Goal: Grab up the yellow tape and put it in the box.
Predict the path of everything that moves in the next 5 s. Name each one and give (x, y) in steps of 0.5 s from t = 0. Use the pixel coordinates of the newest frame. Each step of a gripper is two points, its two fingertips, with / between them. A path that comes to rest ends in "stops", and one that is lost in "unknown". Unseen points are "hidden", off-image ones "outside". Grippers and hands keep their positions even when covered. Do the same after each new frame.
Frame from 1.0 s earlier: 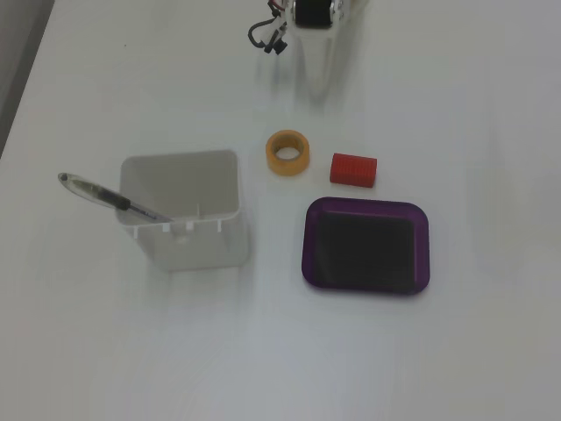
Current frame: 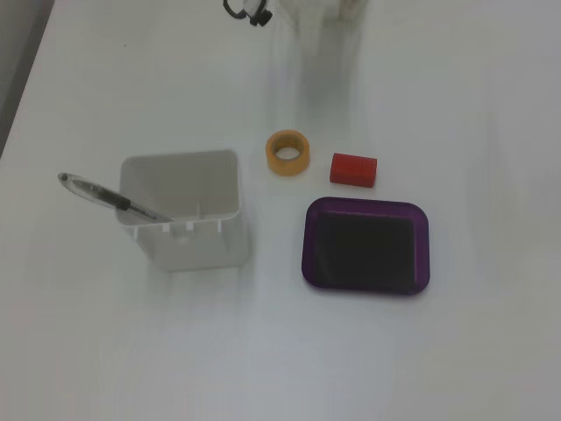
yellow tape roll: (288, 153) (286, 148) (284, 143) (292, 142) (341, 152) (375, 169) (351, 212) (339, 235) stops
gripper: (303, 68)/(303, 70) (293, 104)/(295, 121) (278, 127)/(278, 144) (287, 127)/(287, 128) (350, 83)/(350, 83) (376, 171)/(376, 171) (338, 216)/(338, 216) (338, 215)/(340, 218) (339, 164)/(343, 171) (336, 7)/(336, 10) (331, 26)/(331, 29)

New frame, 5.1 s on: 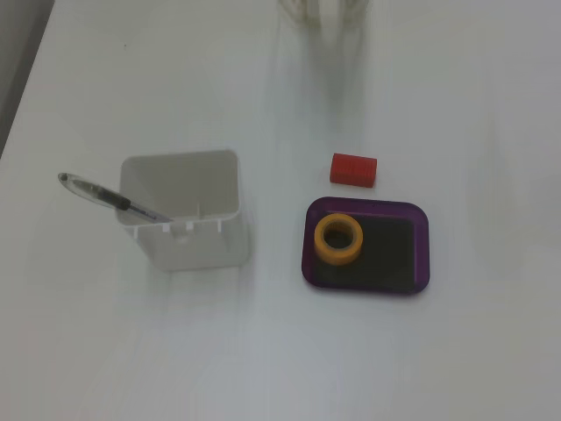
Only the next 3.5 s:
gripper: (331, 39)/(330, 41) (329, 84)/(329, 86) stops

